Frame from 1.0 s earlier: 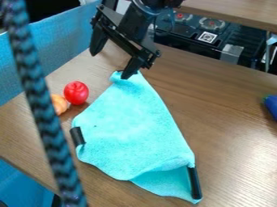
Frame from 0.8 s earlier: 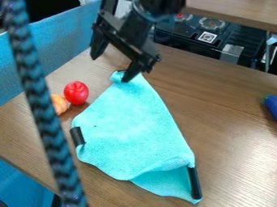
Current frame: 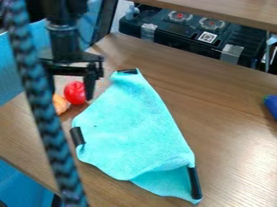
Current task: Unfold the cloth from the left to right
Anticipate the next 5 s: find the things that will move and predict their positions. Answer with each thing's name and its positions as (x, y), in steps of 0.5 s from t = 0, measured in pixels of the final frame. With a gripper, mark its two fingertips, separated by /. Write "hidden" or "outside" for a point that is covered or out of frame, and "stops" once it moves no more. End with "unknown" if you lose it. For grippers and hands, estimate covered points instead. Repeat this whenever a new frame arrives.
turquoise cloth: (133, 137) (133, 137) (133, 137) (133, 137) (133, 137) (133, 137) (131, 138) (135, 137) (136, 140) (152, 137) (161, 131)
black robot gripper: (51, 99)/(89, 100) (40, 122)/(79, 119) (38, 134)/(77, 129) (47, 138)/(84, 135) (55, 145)/(83, 143) (72, 147)/(80, 148) (74, 145)/(78, 146) (93, 121)/(98, 122) (138, 115)/(144, 116) (186, 103)/(192, 104) (226, 92)/(232, 93)

